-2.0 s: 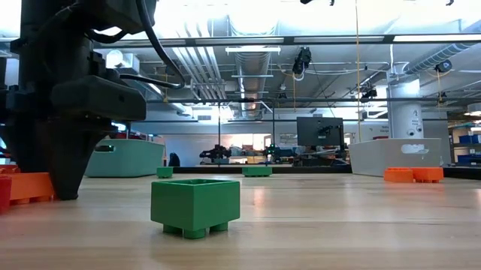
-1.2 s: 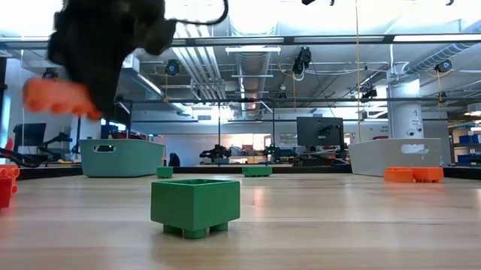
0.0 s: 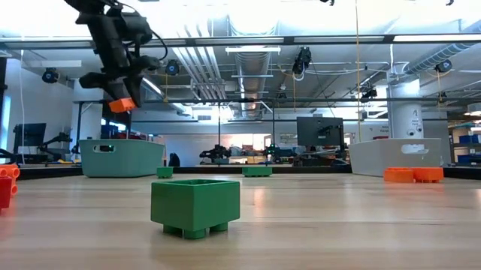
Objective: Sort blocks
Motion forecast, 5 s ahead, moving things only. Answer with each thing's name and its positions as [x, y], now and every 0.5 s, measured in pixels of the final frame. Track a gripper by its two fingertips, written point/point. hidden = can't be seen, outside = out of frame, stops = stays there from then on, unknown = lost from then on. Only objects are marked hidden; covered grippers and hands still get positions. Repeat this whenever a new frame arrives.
long orange block: [123, 105] [125, 120] hidden hidden hidden hidden hidden hidden hidden hidden hidden
left gripper: [138, 107]/[121, 106] [140, 124]/[123, 122] [147, 119]/[130, 120] [154, 113]/[137, 118] [158, 110]/[141, 116] outside outside outside outside outside outside
right gripper: outside outside outside outside [312, 25]/[315, 26] [292, 65]/[296, 65] [272, 106]/[277, 105] [259, 138]/[263, 136] [253, 161]/[257, 159] [258, 172]/[260, 170] [265, 177]/[263, 175]

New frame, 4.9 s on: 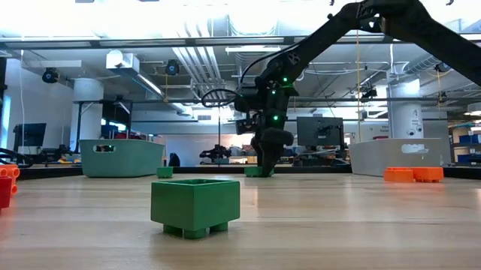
long green block: [259, 172] [262, 172] [264, 122] [311, 108] [349, 116] [368, 130] hidden hidden hidden hidden hidden
right gripper: [265, 177]/[262, 175] [265, 177]/[267, 175] [265, 127]/[269, 124] [308, 113]/[317, 109] [344, 121]/[355, 118] [365, 138]/[377, 137] [369, 146]/[382, 144] [369, 147]/[382, 146] [367, 147]/[383, 146] [358, 126]/[371, 128] [348, 84]/[356, 90]

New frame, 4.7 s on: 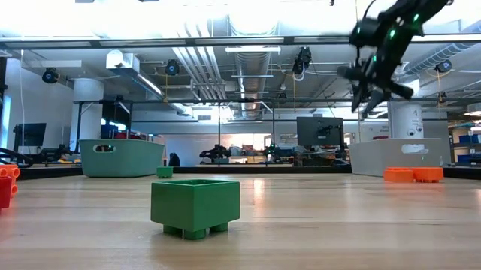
right gripper: [352, 112]/[363, 116] [345, 65]/[351, 73] [337, 19]/[339, 31] outside outside outside outside outside outside [380, 35]/[406, 42] outside

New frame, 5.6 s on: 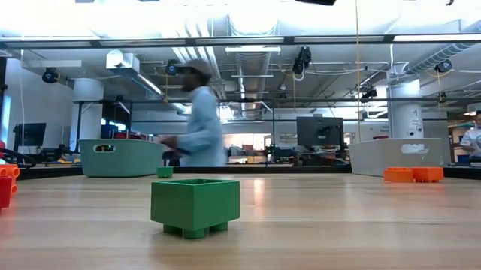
right gripper: outside outside outside outside [283, 29]/[287, 29] [276, 41]/[275, 23] [270, 48]/[266, 16] [268, 47]/[264, 15] [268, 48]/[264, 15] [268, 42]/[266, 15] [270, 31]/[270, 17]

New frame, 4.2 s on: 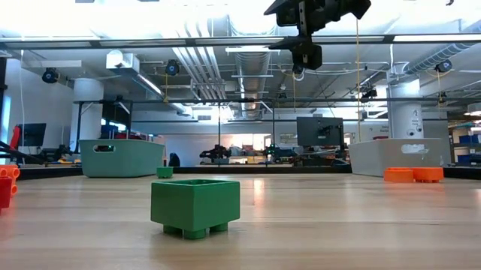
square green block: [195, 207] [195, 207] [195, 207] [195, 207] [195, 207] [195, 207] [196, 207] [196, 207] [197, 207] [204, 188] [221, 139]
left gripper: outside outside outside outside outside outside [205, 101]/[134, 74] [220, 151]/[141, 137] [235, 201]/[148, 200] [238, 199]/[171, 205] [240, 145]/[209, 151]
right gripper: [268, 48]/[264, 14] [269, 37]/[268, 16] [270, 27]/[272, 18] [271, 18]/[275, 19] outside outside outside outside outside outside outside

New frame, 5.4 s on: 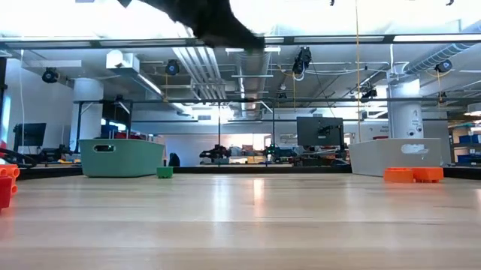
square green block: [253, 44] hidden hidden hidden hidden hidden [358, 50] [368, 94] [368, 124] [372, 126] hidden
left gripper: [264, 45]/[253, 52] outside outside outside outside outside [250, 38]/[256, 18] [242, 46]/[249, 25] [222, 40]/[231, 19] [219, 34]/[228, 13] [217, 30]/[227, 7]
right gripper: outside outside outside outside outside outside [350, 60]/[363, 56] [362, 102]/[373, 99] [362, 130]/[374, 127] [366, 132]/[378, 128] [364, 128]/[378, 127]

